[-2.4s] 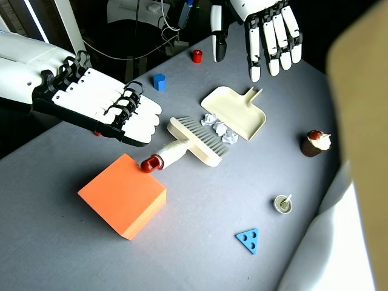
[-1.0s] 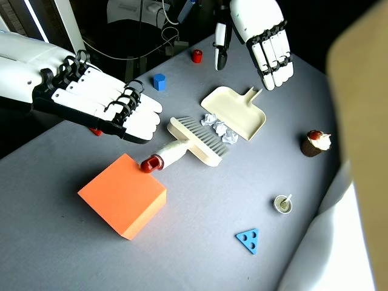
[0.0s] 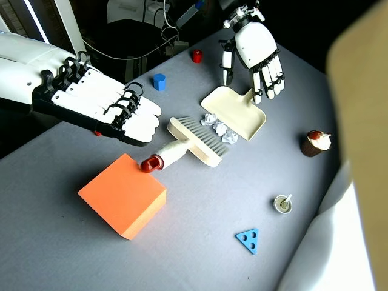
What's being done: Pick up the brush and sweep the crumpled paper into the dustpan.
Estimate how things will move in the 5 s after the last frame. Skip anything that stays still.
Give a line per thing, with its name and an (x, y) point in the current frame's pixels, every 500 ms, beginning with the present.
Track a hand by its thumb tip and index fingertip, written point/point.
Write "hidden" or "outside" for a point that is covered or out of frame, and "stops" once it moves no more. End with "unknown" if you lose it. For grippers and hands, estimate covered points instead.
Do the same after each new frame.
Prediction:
cream dustpan: (235, 112) (235, 112) (235, 112) (234, 111) (231, 108) (229, 108) (230, 112) (238, 116) (237, 119) stops
left robot hand: (100, 121)/(157, 110) (100, 121)/(157, 110) (100, 121)/(157, 110) (100, 121)/(157, 110) (98, 122)/(156, 112) (97, 117)/(154, 110) (101, 99)/(158, 89) (118, 121)/(178, 91) (136, 125)/(192, 104) (148, 137)/(201, 123) (161, 147)/(212, 138)
right robot hand: (227, 84)/(257, 101) (229, 85)/(257, 102) (231, 87)/(257, 103) (233, 88)/(257, 103) (237, 87)/(254, 98) (240, 88)/(253, 97) (243, 91)/(255, 99) (252, 95)/(265, 103) (251, 97)/(263, 106) stops

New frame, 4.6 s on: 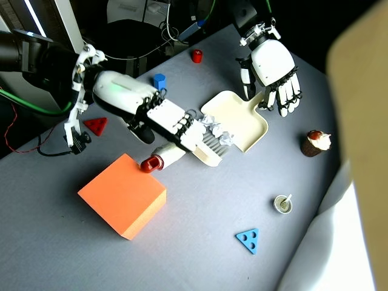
cream brush with red handle tip: (190, 144) (190, 144) (190, 144) (191, 145) (187, 142) (184, 148) (188, 138) (190, 133) (192, 128) (199, 129) (213, 122)
orange block: (123, 196) (123, 196) (123, 196) (125, 199) (127, 200) (129, 206) stops
left robot hand: (150, 140)/(202, 127) (164, 149)/(215, 141) (169, 156)/(222, 153) (178, 164)/(226, 160) (184, 173)/(198, 160) (169, 175)/(200, 166) (178, 168)/(213, 156) (181, 168)/(220, 153) (184, 161)/(218, 148) (193, 163)/(223, 150) (212, 153)/(237, 139)

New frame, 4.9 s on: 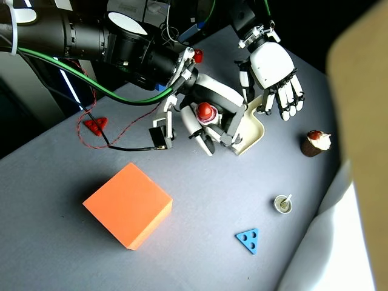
cream brush with red handle tip: (212, 122) (221, 116) (220, 115) (220, 114) (215, 127) (208, 128) (218, 122) (228, 115) (231, 112) (228, 112) (223, 116)
left robot hand: (211, 153)/(236, 141) (220, 146)/(245, 130) (219, 147)/(245, 131) (218, 148)/(245, 130) (209, 164)/(238, 149) (202, 161)/(229, 150) (215, 156)/(239, 143) (228, 147)/(250, 133) (232, 142)/(253, 127) (230, 141)/(250, 125) (223, 150)/(244, 133)

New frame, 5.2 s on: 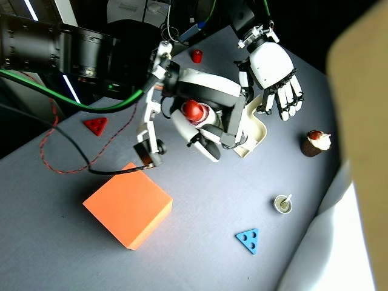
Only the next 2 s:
cream brush with red handle tip: (219, 121) (200, 115) (191, 106) (171, 125) (154, 153)
left robot hand: (217, 159)/(240, 142) (201, 161)/(228, 141) (189, 148)/(215, 128) (154, 145)/(205, 127) (125, 133)/(209, 121)
right robot hand: (249, 101)/(260, 110) (249, 101)/(261, 110) (244, 103)/(273, 119) (248, 101)/(285, 121) (256, 94)/(296, 115)

